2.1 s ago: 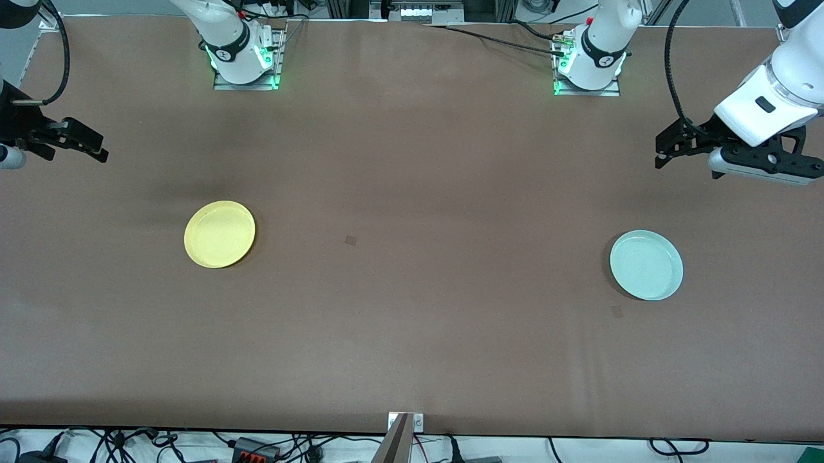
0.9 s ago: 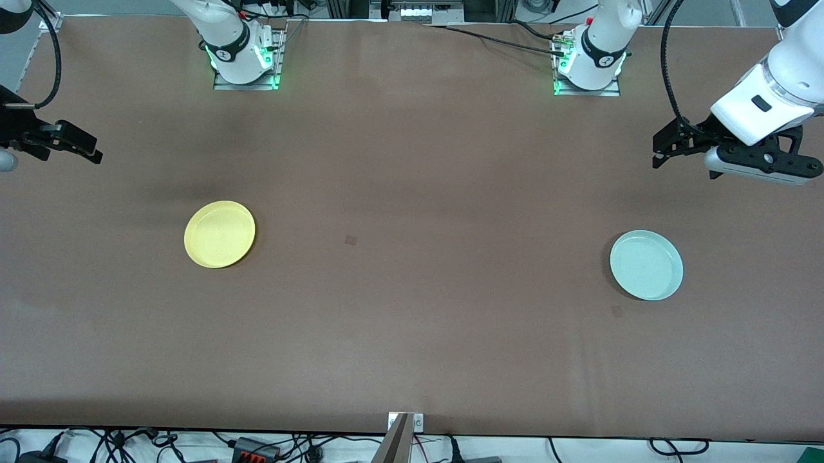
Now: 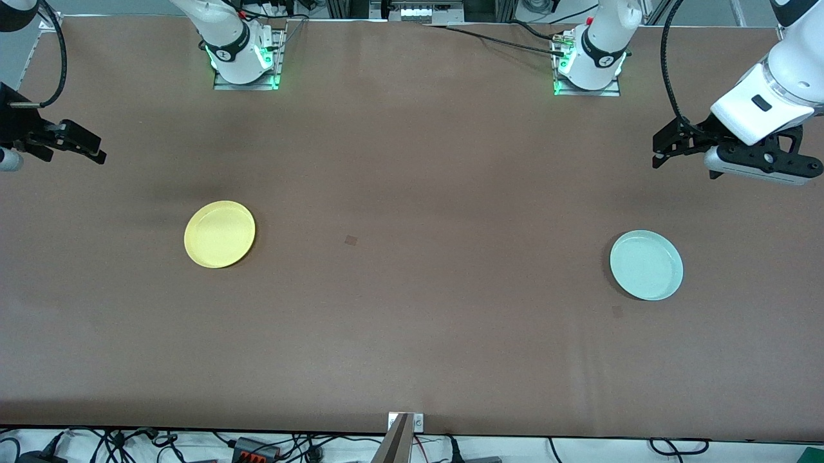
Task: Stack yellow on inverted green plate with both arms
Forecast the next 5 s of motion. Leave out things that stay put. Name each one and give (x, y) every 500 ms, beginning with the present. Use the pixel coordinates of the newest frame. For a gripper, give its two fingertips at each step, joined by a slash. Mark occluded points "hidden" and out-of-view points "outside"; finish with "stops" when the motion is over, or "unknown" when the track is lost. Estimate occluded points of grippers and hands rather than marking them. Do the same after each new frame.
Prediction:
robot's left gripper: (656, 164)/(708, 174) (656, 164)/(708, 174) (656, 164)/(708, 174) (656, 164)/(708, 174) (657, 165)/(709, 174) (650, 175)/(699, 184) (668, 198)/(713, 203) (683, 247)/(722, 253) (667, 260)/(698, 267) (661, 267)/(679, 274) (673, 270)/(674, 270)
robot's right gripper: (52, 157)/(101, 160) (55, 158)/(104, 159) (61, 159)/(110, 159) (61, 159)/(110, 160) (71, 166)/(119, 167) (81, 173)/(127, 174) (81, 174)/(127, 175) (83, 175)/(127, 177) (134, 202)/(170, 205) (157, 218)/(189, 222) (171, 223)/(201, 229)

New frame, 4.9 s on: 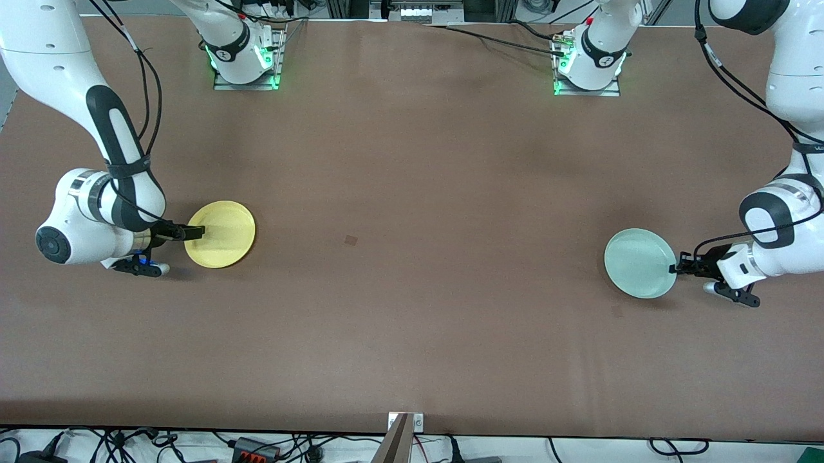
yellow plate: (219, 234) (219, 234) (214, 235) (211, 239) (221, 246) (230, 248) (224, 248) (214, 246) (207, 243) (229, 242) (268, 244)
pale green plate: (640, 264) (634, 267) (604, 276) (560, 265) (527, 237) (500, 227) (492, 224) (479, 225) (471, 229) (467, 233) (465, 236)
robot's left gripper: (671, 270)/(674, 271) (670, 279)/(671, 279) (651, 291)/(652, 291) (594, 259)/(595, 259) (540, 224)/(541, 224) (504, 208)/(504, 208) (497, 209)/(501, 203) (478, 202)/(499, 187) (455, 215)/(488, 203) (432, 213)/(466, 201) (481, 238)/(520, 232)
robot's right gripper: (171, 224)/(201, 229) (180, 224)/(195, 227) (186, 227)/(187, 227) (168, 229)/(169, 230) (189, 235)/(190, 235) (197, 236)/(198, 236) (191, 236)/(191, 236) (184, 236)/(185, 236) (171, 235)/(172, 235) (171, 236)/(172, 236) (200, 244)/(201, 244)

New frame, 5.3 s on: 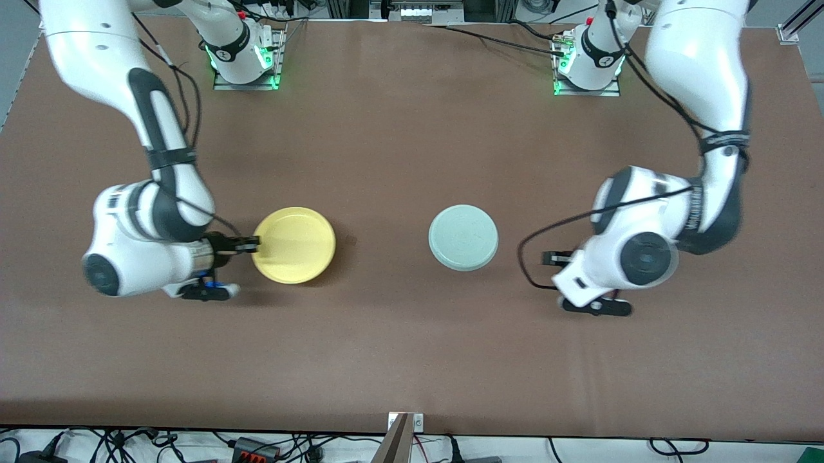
yellow plate: (294, 244) (382, 250) (440, 249) (460, 239) (466, 231) stops
robot's left gripper: (549, 258)/(590, 261) (610, 244)/(656, 251) (624, 190)/(673, 200) (653, 171)/(706, 180) (660, 194)/(710, 200) (657, 180)/(707, 187) (658, 176)/(707, 183) stops
robot's right gripper: (253, 240)/(254, 240) (351, 237)/(352, 237) (409, 234)/(410, 234) (429, 223)/(430, 224) (436, 216)/(436, 217) (431, 215)/(436, 217) (398, 223)/(426, 233) (304, 232)/(340, 246) (192, 243)/(230, 256) (95, 239)/(140, 248) (17, 216)/(64, 221)

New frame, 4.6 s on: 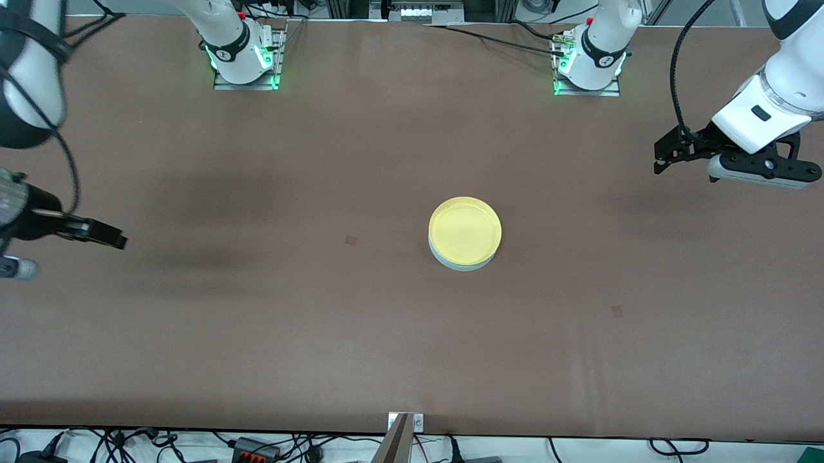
robot's right gripper: (75, 234)/(120, 243) (10, 210)/(60, 215) (23, 193)/(76, 195) (36, 166)/(88, 169) (35, 162)/(88, 164) (43, 147)/(95, 150) (48, 148)/(99, 150) stops

